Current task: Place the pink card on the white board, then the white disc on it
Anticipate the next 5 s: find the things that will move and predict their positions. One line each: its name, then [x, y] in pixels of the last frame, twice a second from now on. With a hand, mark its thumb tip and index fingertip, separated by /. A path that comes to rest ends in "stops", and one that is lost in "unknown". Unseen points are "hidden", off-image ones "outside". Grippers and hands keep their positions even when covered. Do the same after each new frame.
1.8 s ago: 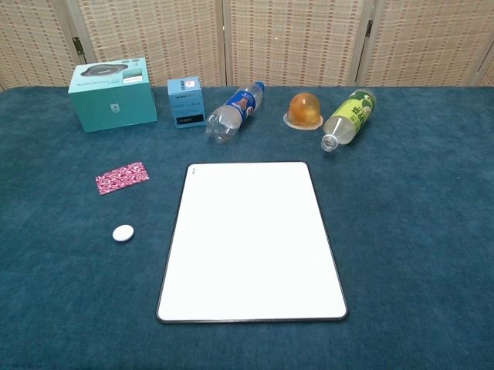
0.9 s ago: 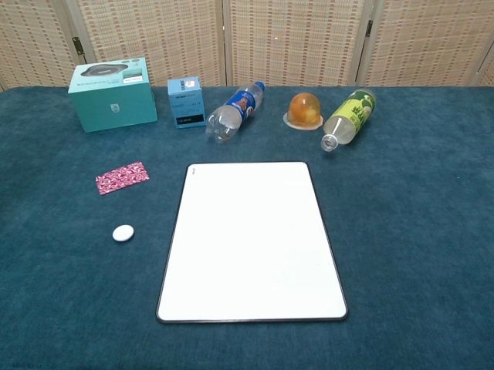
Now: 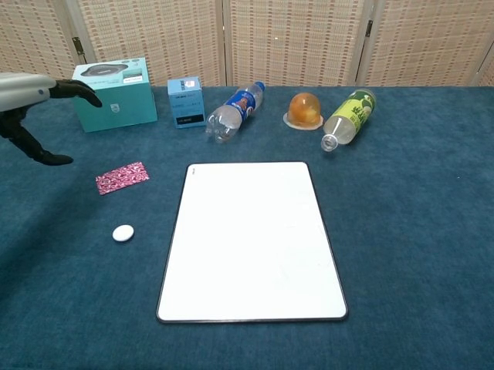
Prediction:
pink patterned card: [122, 178] [122, 178] [122, 178] [122, 178] [122, 178] [118, 176] [118, 176] [118, 178] [134, 171] [179, 175] [219, 197]
silver robot hand: [71, 160]/[100, 106] [112, 177]/[135, 138] [129, 183]/[147, 149] [126, 190]/[142, 156] [117, 190]/[131, 156] [113, 188]/[125, 159] [115, 188]/[126, 162] [117, 189]/[127, 165] [131, 183]/[143, 158] [170, 189]/[190, 160] [206, 211]/[234, 181]

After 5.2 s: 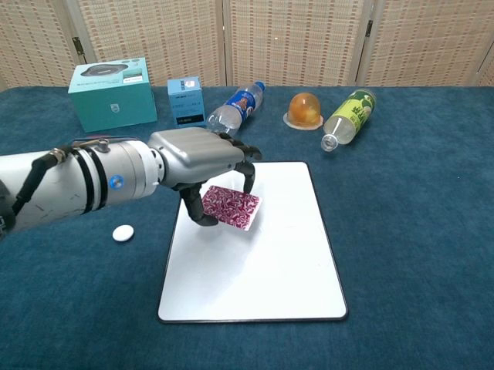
pink patterned card: [230, 207] [234, 223] stops
white disc: [123, 233] [123, 233] [123, 233] [123, 233] [123, 233] [124, 232] [124, 232] [127, 227] [169, 210] [218, 210] [237, 217]
silver robot hand: [216, 222]/[246, 192] [222, 228]/[268, 179] [172, 208]/[202, 178] [120, 235]/[147, 210] [117, 240]/[139, 217] [117, 241]/[136, 222] [118, 241]/[133, 224] [121, 237]/[136, 220] [163, 221]/[178, 202] [211, 219]/[228, 199] [228, 223]/[249, 200]

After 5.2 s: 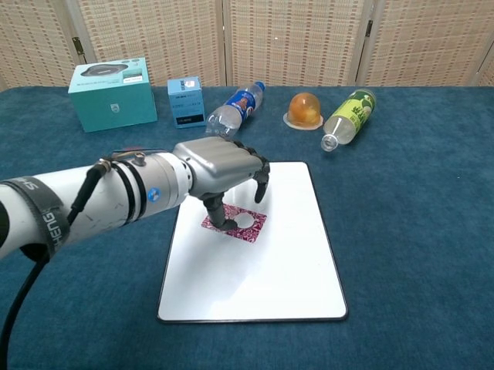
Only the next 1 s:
silver robot hand: [235, 225]/[257, 201] [169, 173]/[191, 136] [51, 140]/[58, 100]

